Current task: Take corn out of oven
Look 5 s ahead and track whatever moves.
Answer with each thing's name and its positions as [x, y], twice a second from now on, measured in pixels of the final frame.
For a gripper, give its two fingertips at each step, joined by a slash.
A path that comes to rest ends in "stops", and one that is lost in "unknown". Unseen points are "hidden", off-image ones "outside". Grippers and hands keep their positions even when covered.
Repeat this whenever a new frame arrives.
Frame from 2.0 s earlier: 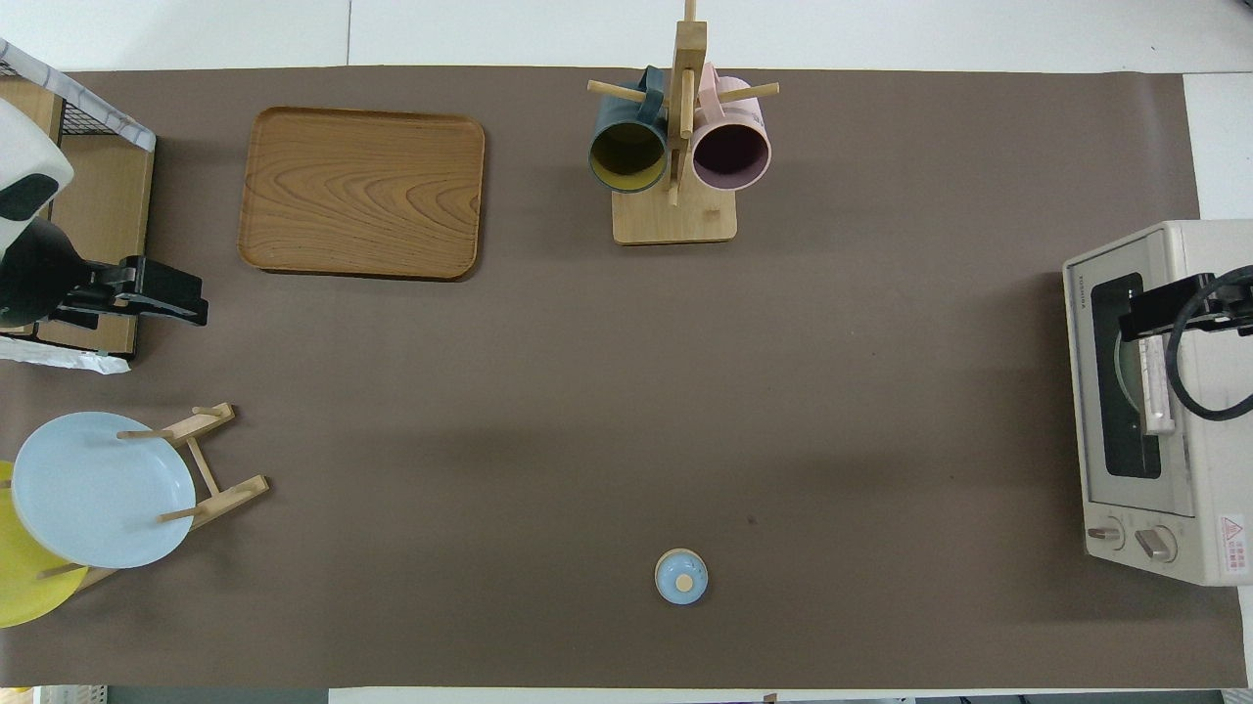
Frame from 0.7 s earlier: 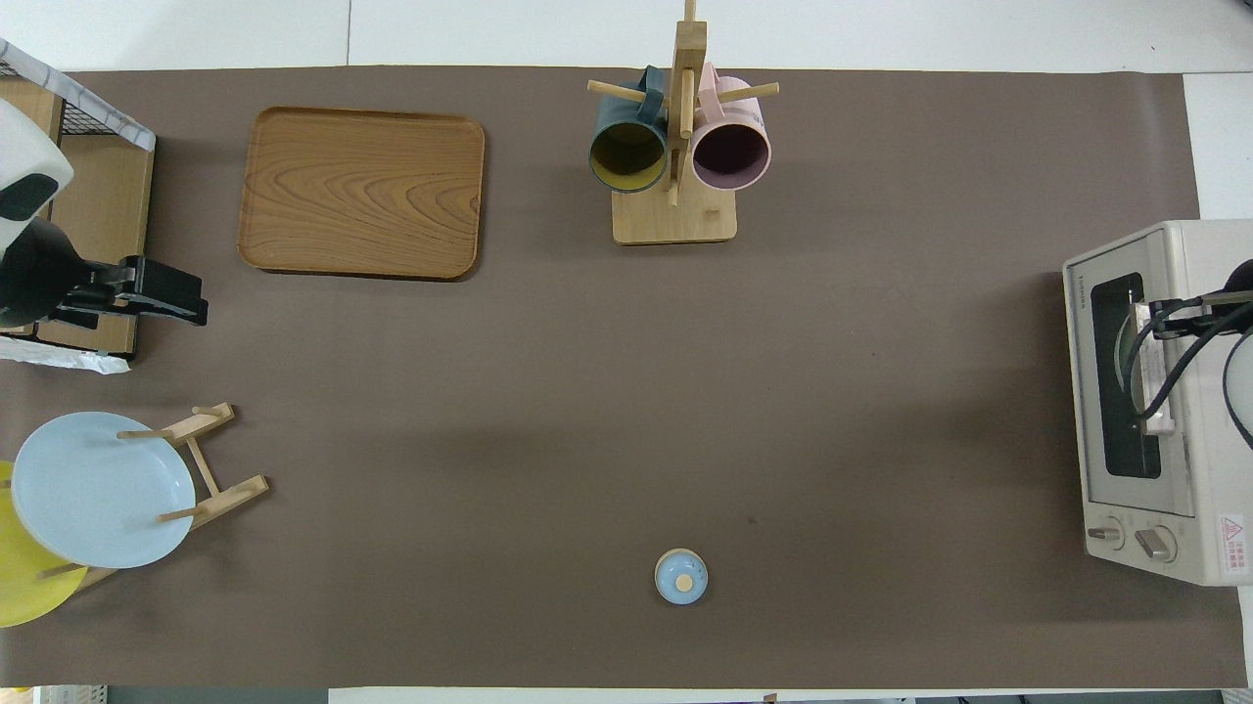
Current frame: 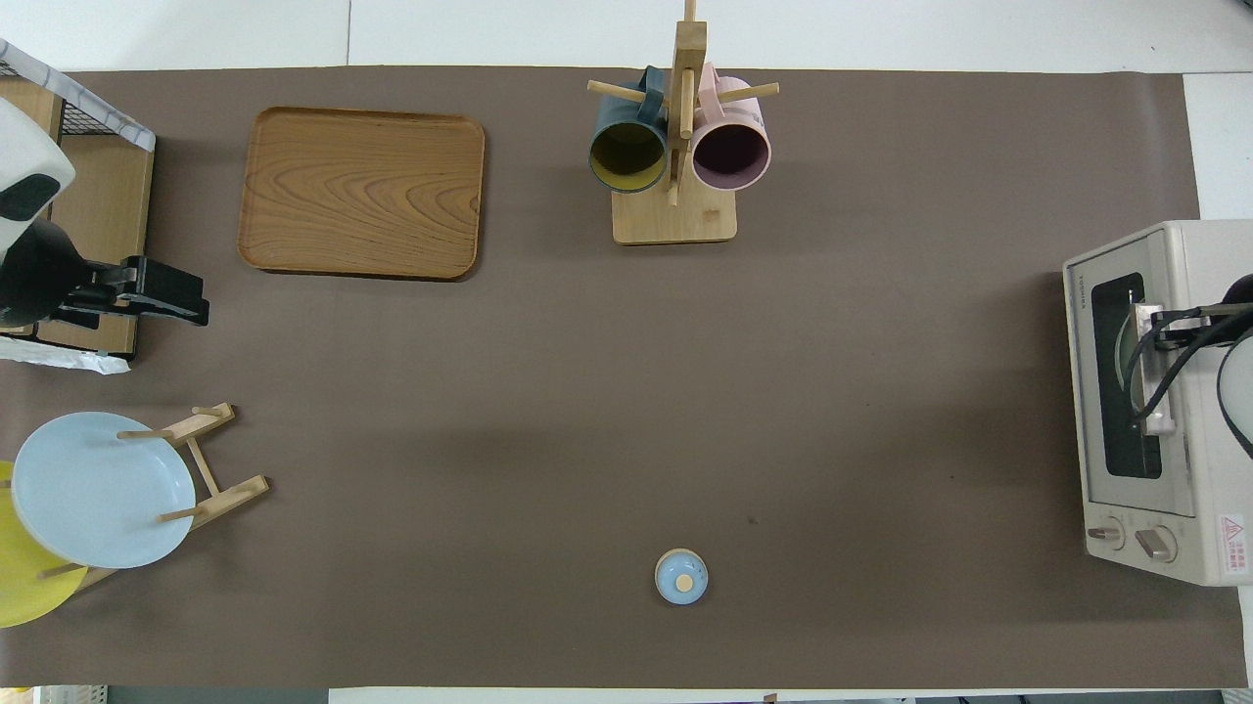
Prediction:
toaster oven door: [1130, 372] [1095, 374] [1047, 378] [1029, 382] [1019, 383] stops
light green plate: hidden hidden hidden hidden hidden hidden hidden [1112, 358] [1110, 358] [1077, 350] [935, 345]
robot's right gripper: [1155, 340]/[1154, 340] [1116, 340]/[1115, 340] [995, 341]/[994, 341] [951, 346]/[951, 346] [929, 347]/[929, 347] [916, 319]/[912, 318] [1044, 339]/[992, 335] [1036, 363]/[993, 361] [1041, 372]/[1002, 372] [1023, 372]/[1019, 372] [897, 341]/[895, 341]

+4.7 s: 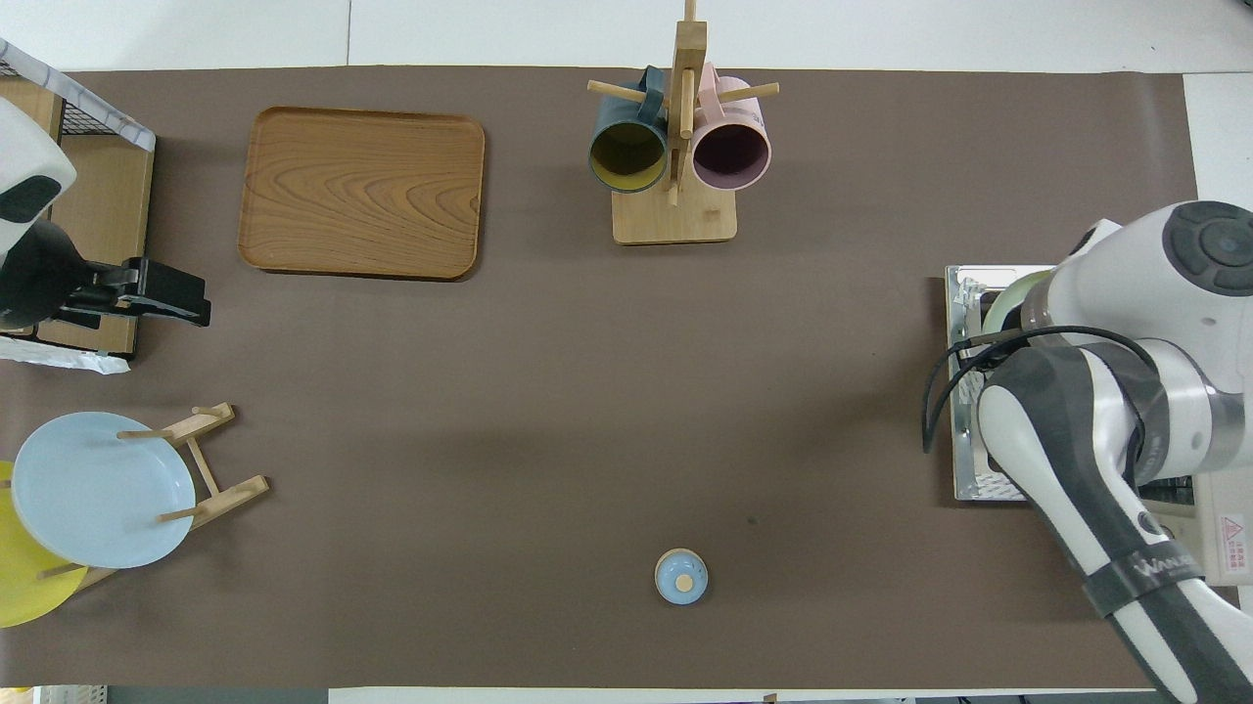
toaster oven door: [1016, 383] [1016, 383] [1016, 383] [1016, 383] [1016, 383] [1016, 383] [1016, 383] [1016, 383] [1024, 381] [1095, 376] [1104, 375]
light green plate: [1055, 344] [857, 346] [710, 362] [667, 376] stops
yellow corn cob: hidden [781, 356] [731, 370] [679, 380] [673, 377] [673, 377] [673, 377] [673, 377] [673, 377] [656, 364] [503, 279]
robot's left gripper: [196, 310]/[91, 314] [197, 310]/[92, 315] [200, 314]/[96, 319] [201, 314]/[97, 318] [239, 317]/[138, 317] [469, 363]/[379, 349] [667, 383]/[590, 366] [704, 357]/[634, 342] [707, 378]/[641, 363] [683, 361]/[642, 355] [517, 263]/[473, 265]
robot's right gripper: [981, 363]/[979, 364] [817, 333]/[816, 333] [615, 370]/[614, 370] [604, 368]/[585, 364] [764, 289]/[717, 283] [885, 336]/[874, 335] [916, 362]/[915, 362] [935, 363]/[935, 363] [975, 357]/[974, 358] [1121, 356]/[1120, 356] [1132, 341]/[1130, 341]

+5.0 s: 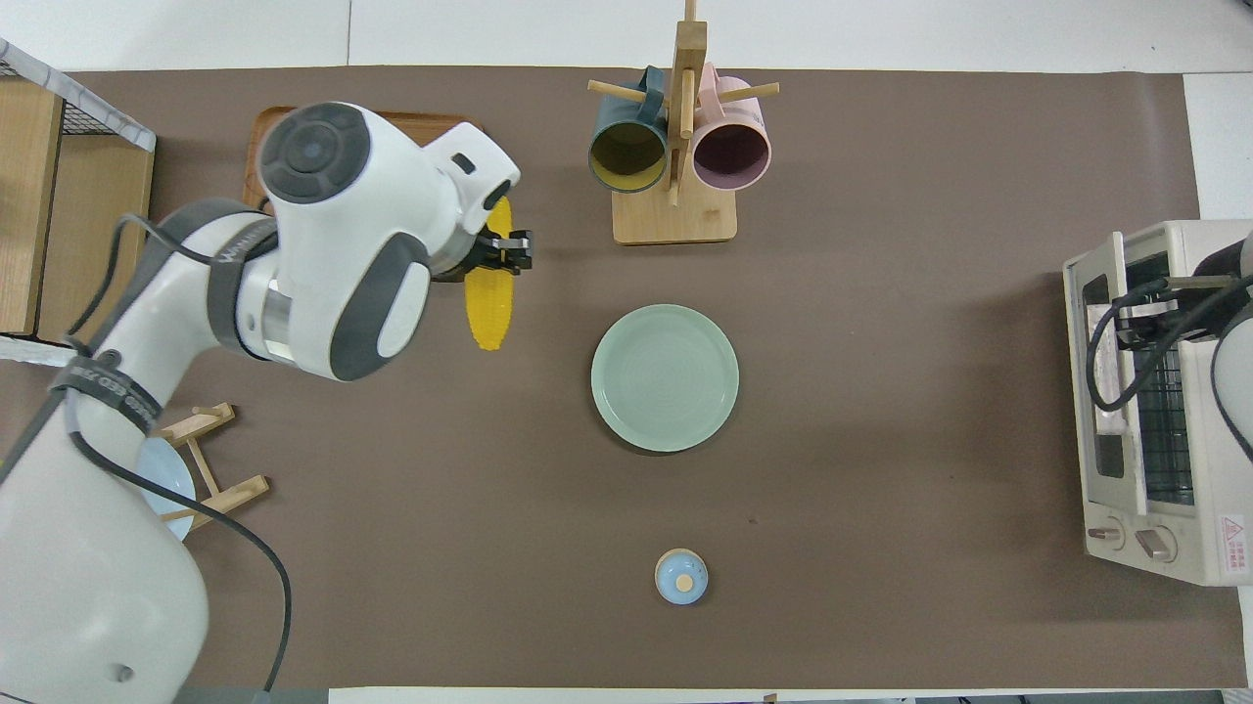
toaster oven door: [1104, 375] [1107, 375] [1114, 373] [1130, 372] stops
yellow corn cob: [489, 272] [367, 216] [355, 186] stops
robot's left gripper: [499, 256]/[455, 259] [381, 196]/[341, 201] [373, 179]/[335, 182] [359, 171]/[289, 171] [203, 195]/[108, 199] [75, 315]/outside [116, 358]/[6, 361] [115, 338]/[2, 336] [137, 287]/[28, 285] [137, 286]/[28, 284] [148, 282]/[44, 281]
robot's right gripper: [1121, 340]/[1119, 340] [1044, 359]/[1042, 358] [1097, 368]/[1094, 368] [1153, 365]/[1137, 365] [1183, 349]/[1125, 351] [1199, 338]/[1093, 346] [1205, 337]/[1099, 344] [1215, 338]/[1108, 343] [1224, 338]/[1117, 342] [1214, 338]/[1108, 342] [1214, 338]/[1108, 342]

